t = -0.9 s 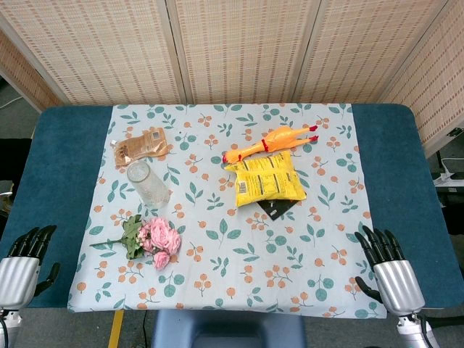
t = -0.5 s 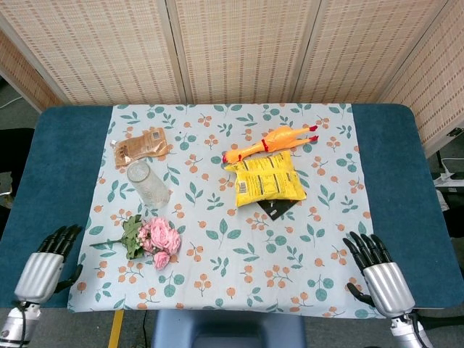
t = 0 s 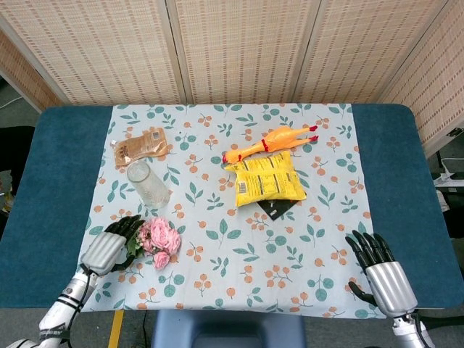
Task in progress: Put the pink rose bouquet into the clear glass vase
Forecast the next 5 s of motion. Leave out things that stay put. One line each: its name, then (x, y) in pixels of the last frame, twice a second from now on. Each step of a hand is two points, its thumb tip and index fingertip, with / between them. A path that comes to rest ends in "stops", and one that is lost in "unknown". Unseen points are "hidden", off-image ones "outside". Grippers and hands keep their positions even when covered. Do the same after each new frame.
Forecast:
pink rose bouquet: (148, 240) (147, 239) (146, 242) (137, 237) (112, 210) (69, 158) (86, 127) (128, 118) (155, 116) (160, 123) (151, 138)
left robot hand: (133, 257)/(144, 220) (144, 254)/(152, 221) (149, 249)/(156, 225) (141, 240)/(147, 215) (101, 224)/(107, 195) (66, 179)/(77, 145) (86, 152)/(94, 124) (125, 145)/(130, 118) (149, 140)/(154, 117) (152, 148)/(157, 123) (144, 159)/(146, 134)

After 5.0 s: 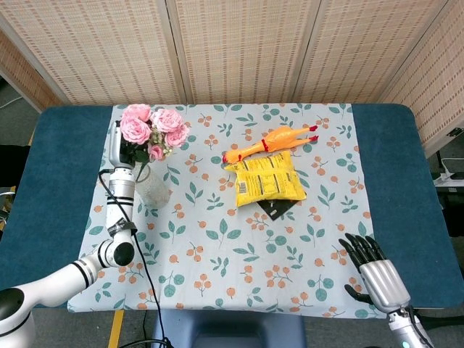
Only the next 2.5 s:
pink rose bouquet: (151, 138) (153, 150) (151, 164) (148, 173) (145, 179) (144, 181)
left robot hand: (144, 159)/(146, 134) (141, 167)/(145, 117) (137, 185)/(135, 124) (134, 195)/(134, 133) (130, 204)/(128, 147) (115, 222)/(111, 176)

